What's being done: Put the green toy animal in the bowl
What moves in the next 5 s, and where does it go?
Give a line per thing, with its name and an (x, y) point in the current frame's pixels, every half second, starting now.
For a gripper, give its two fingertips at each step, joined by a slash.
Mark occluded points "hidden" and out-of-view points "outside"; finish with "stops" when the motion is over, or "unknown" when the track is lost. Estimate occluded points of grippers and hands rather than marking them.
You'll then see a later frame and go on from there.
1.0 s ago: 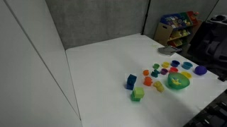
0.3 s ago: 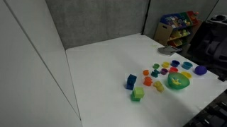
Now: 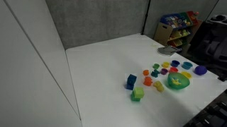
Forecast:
gripper: outside (214, 40)/(206, 44) (202, 44)/(192, 48) (192, 46)/(182, 52) (182, 53)/(173, 59) (176, 59)/(168, 64) (170, 62)/(162, 68) (163, 66)/(155, 71) (160, 69)/(153, 73) (158, 70)/(154, 72) (157, 70)/(156, 71)

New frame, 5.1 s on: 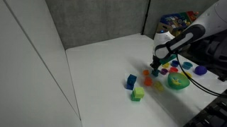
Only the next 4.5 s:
teal green toy animal: (155, 73) (157, 67) (164, 67) (173, 70) (183, 73) (185, 76) (184, 78) (183, 81) stops
gripper: (156, 70)/(156, 70) (158, 64)/(157, 64) (165, 60)/(164, 60) (180, 64)/(179, 65) (185, 70)/(184, 71) (188, 70)/(184, 73) (192, 68)/(183, 75) (193, 67)/(182, 73) (188, 60)/(176, 64) (194, 48)/(182, 51)

